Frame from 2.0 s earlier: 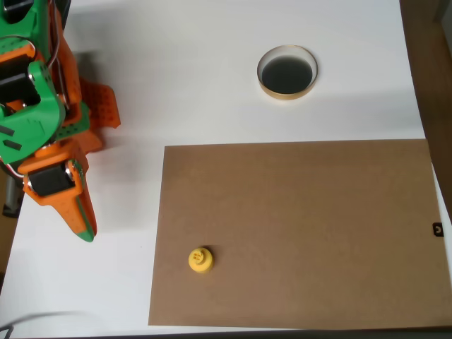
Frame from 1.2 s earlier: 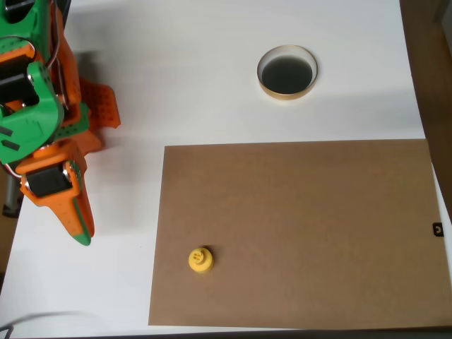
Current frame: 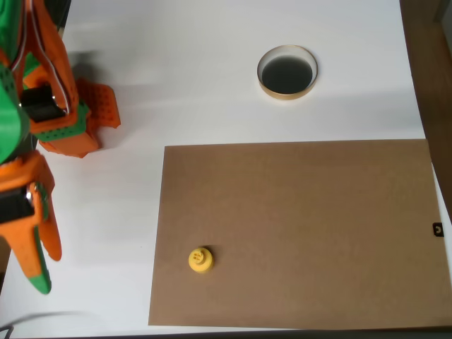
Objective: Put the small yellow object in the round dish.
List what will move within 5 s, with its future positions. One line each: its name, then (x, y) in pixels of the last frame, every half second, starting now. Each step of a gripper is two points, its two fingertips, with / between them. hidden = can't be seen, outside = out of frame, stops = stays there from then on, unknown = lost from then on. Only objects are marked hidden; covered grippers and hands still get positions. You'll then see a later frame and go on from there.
small yellow cylindrical piece: (201, 260) (201, 260) (201, 260) (201, 260) (201, 260) hidden hidden hidden hidden (270, 140) (279, 74)
gripper: (58, 264)/(50, 287) (80, 271)/(77, 304) (115, 285)/(126, 329) (158, 277)/(181, 314) (180, 262)/(207, 295) (191, 250)/(216, 279) (193, 254)/(204, 267) (197, 259)/(207, 271) (227, 223)/(241, 229) (262, 143)/(278, 142) (268, 79)/(281, 74)

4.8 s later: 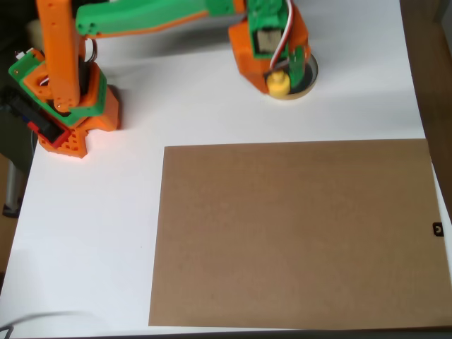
small yellow cylindrical piece: (278, 83) (280, 59) (282, 55) (283, 57) (282, 64) stops
gripper: (270, 92)/(284, 87) (271, 69)/(285, 64) (275, 61)/(287, 56) (275, 63)/(294, 55) (278, 76)/(309, 63) (239, 122)/(273, 109) (193, 213)/(229, 215) (150, 258)/(177, 279) (104, 261)/(108, 290) (100, 245)/(95, 268) (92, 243)/(91, 244)

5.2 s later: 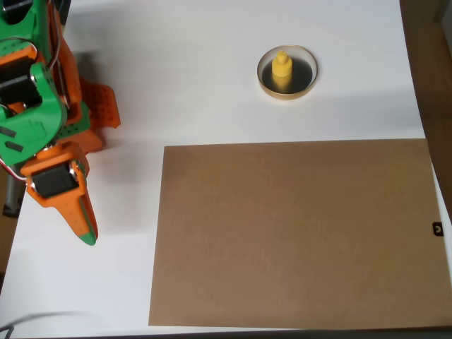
gripper: (94, 242)/(94, 242) (82, 244)/(82, 244) (91, 242)/(91, 242) stops

